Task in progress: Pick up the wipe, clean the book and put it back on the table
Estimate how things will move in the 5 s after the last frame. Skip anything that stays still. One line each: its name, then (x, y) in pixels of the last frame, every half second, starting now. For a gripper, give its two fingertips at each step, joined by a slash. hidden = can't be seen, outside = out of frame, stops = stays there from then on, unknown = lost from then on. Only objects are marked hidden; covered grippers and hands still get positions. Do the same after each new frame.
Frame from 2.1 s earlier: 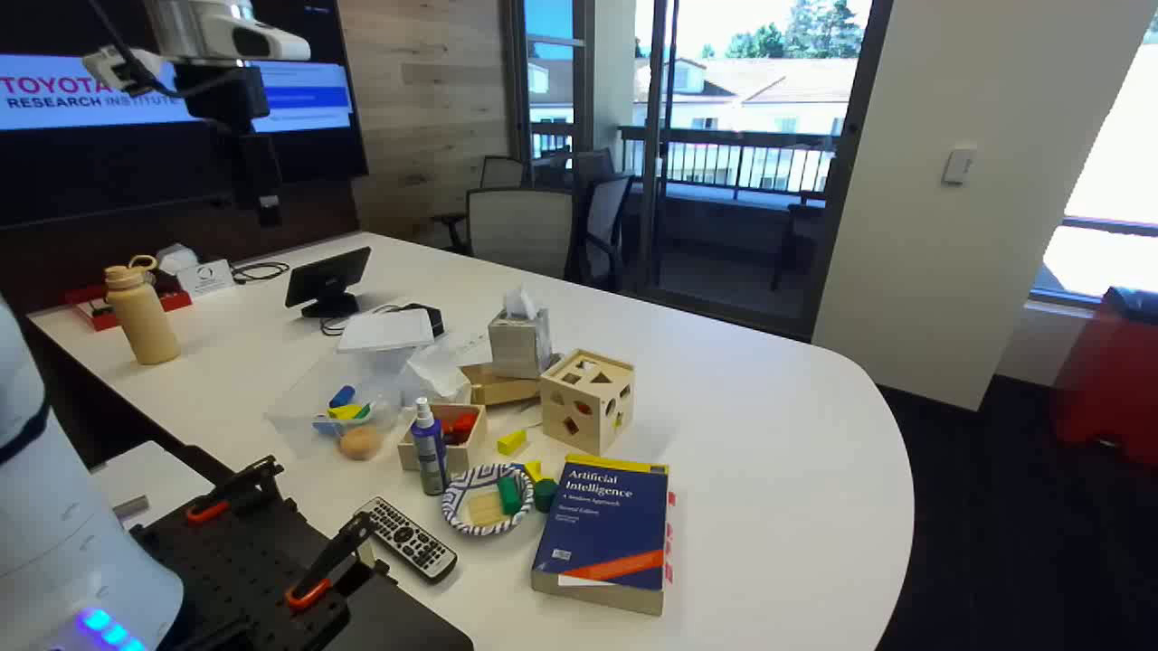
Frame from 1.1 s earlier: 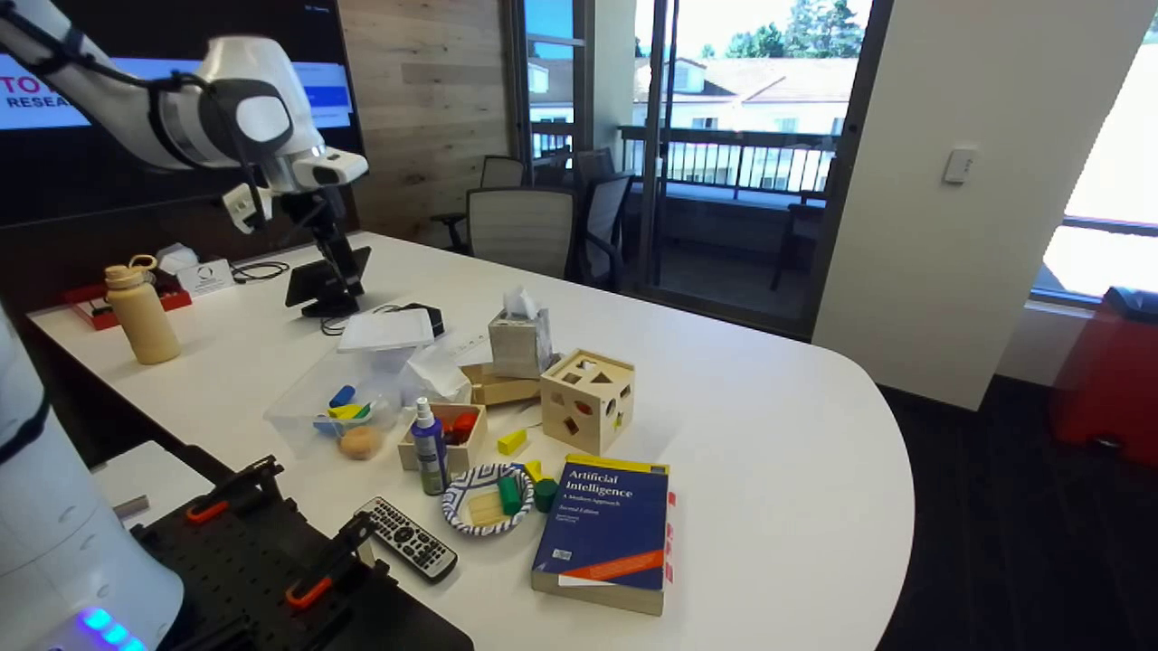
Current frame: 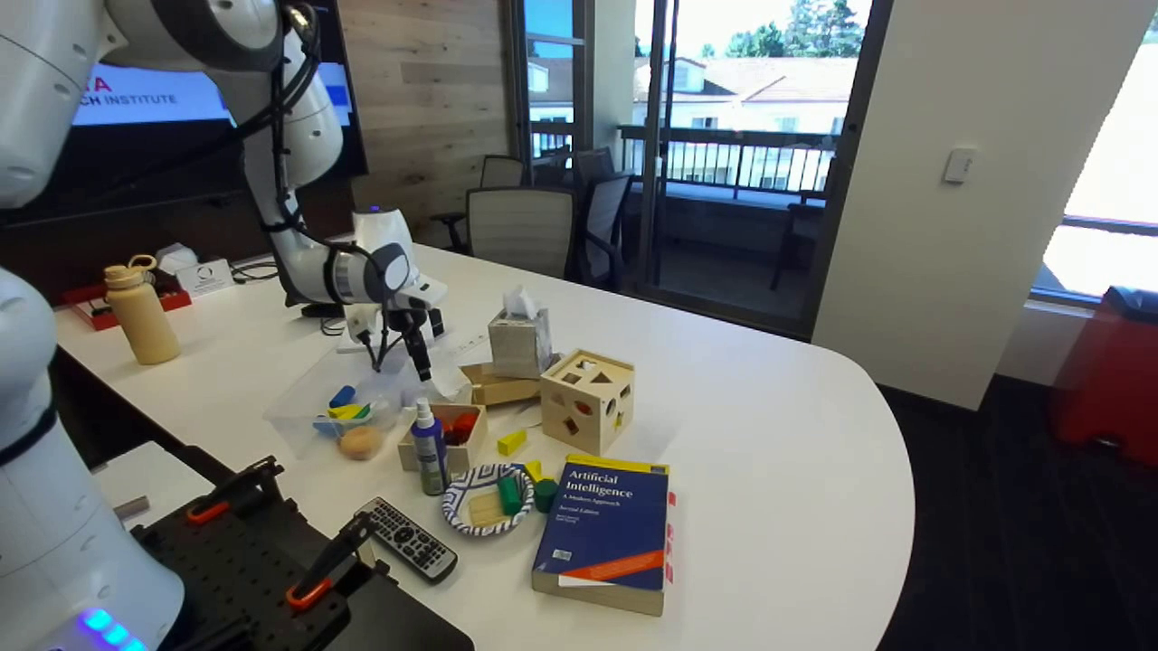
white wipe: (436, 371) (436, 376) (437, 378) (439, 379) (463, 366) (510, 330) (567, 312) (609, 354) (606, 409) (619, 435) (613, 454)
gripper: (426, 376)/(416, 354) (441, 384)/(434, 367) (447, 391)/(446, 387) (447, 391)/(447, 390) (473, 344)/(473, 344) (508, 286)/(508, 286) (572, 263)/(572, 262) (605, 303)/(605, 303) (613, 359)/(613, 359) (634, 390)/(634, 389) (635, 427)/(635, 426)

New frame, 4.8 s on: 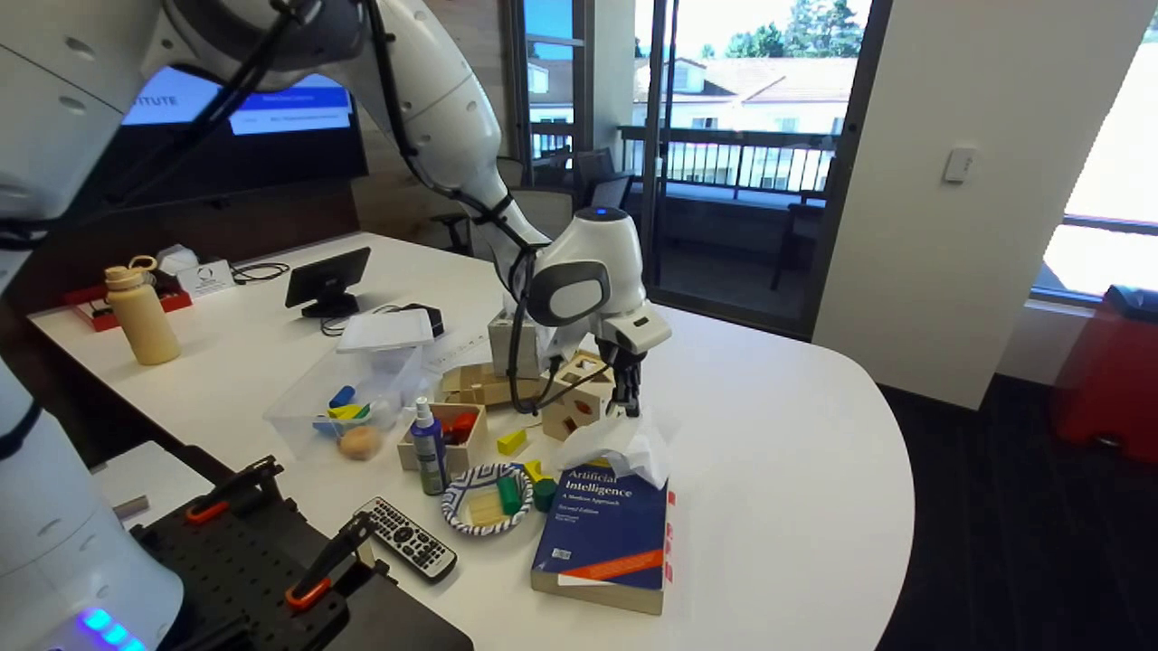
white wipe: (615, 448) (610, 462) (592, 474) (571, 460) (599, 472) (617, 485) (589, 490) (582, 482) (581, 493) (580, 505) (573, 506)
gripper: (635, 413)/(635, 413) (636, 451)/(636, 451) (614, 483)/(614, 483) (591, 465)/(592, 465) (630, 469)/(630, 468) (647, 497)/(647, 496) (607, 507)/(607, 506) (615, 493)/(615, 492) (652, 518)/(653, 517) (633, 539)/(634, 539) (591, 520)/(591, 520)

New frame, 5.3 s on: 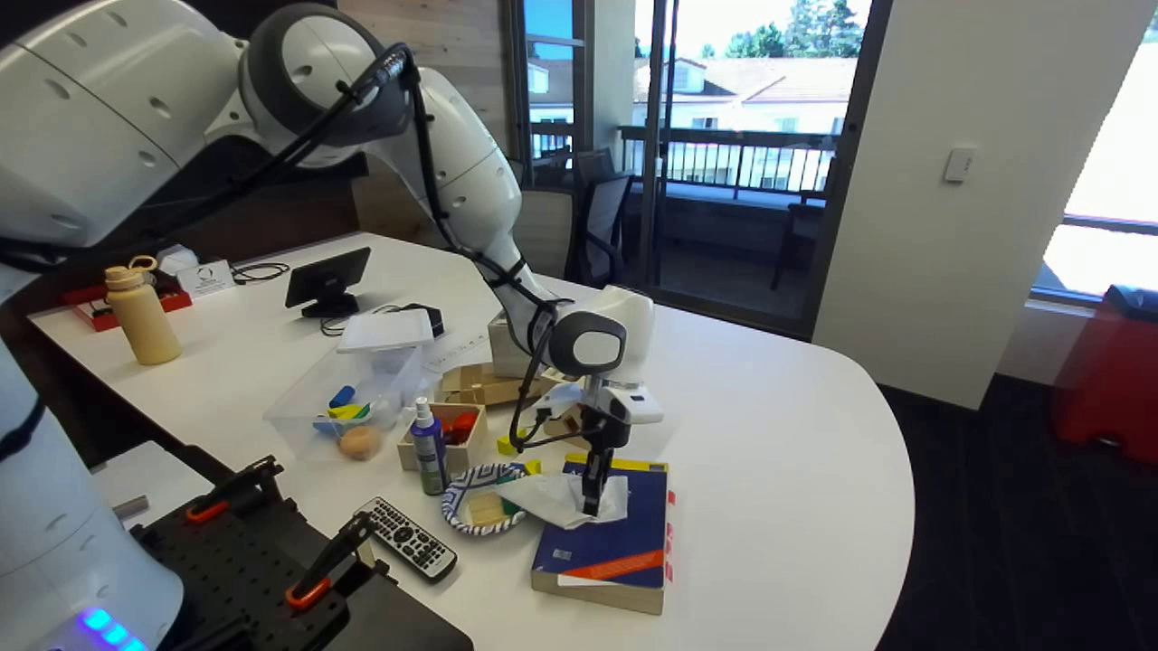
white wipe: (565, 499) (597, 520) (595, 542) (574, 542) (580, 537) (591, 544) (585, 531) (588, 499) (592, 480) (599, 497) (592, 475)
gripper: (591, 514)/(592, 514) (633, 528)/(633, 528) (637, 561)/(637, 561) (599, 558)/(599, 558) (609, 548)/(609, 548) (638, 565)/(639, 565) (608, 544)/(608, 543) (594, 489)/(595, 489) (631, 486)/(631, 485) (634, 513)/(634, 512) (618, 463)/(618, 462)

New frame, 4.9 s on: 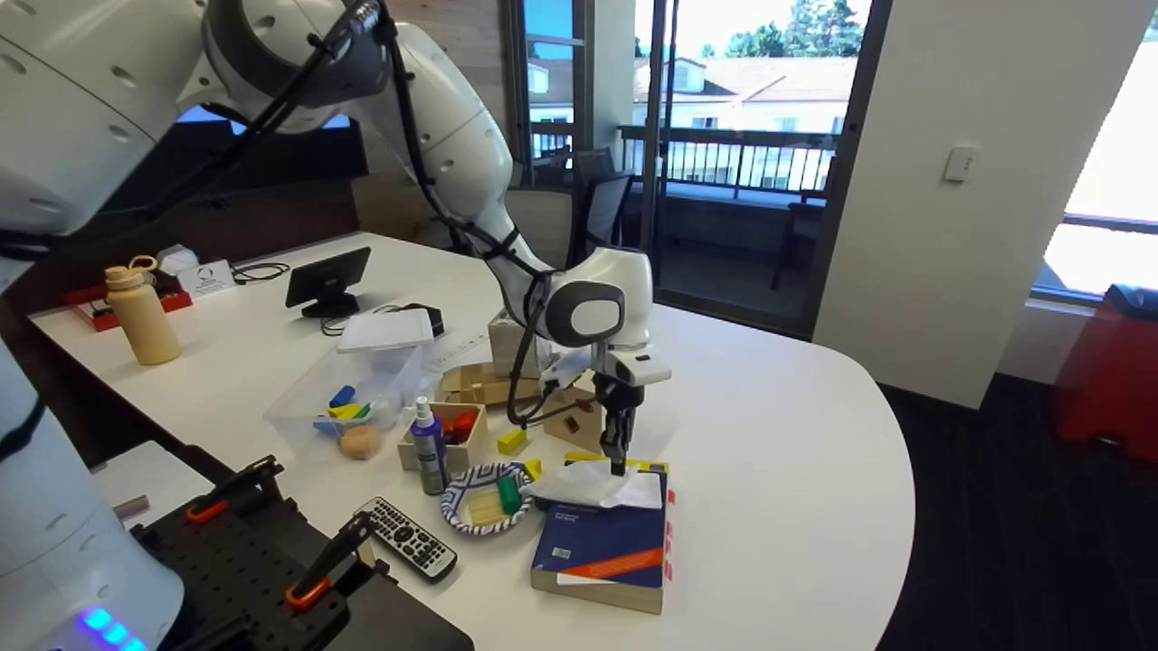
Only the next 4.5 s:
white wipe: (593, 485) (584, 413) (502, 330) (411, 338) (431, 354) (439, 368) (432, 382) stops
gripper: (620, 474)/(620, 473) (585, 378)/(585, 378) (489, 282)/(489, 281) (406, 290)/(406, 289) (437, 312)/(437, 311) (470, 336)/(470, 336) (445, 367)/(444, 366) (416, 375)/(415, 375) (418, 385)/(411, 375) (432, 361)/(417, 339)

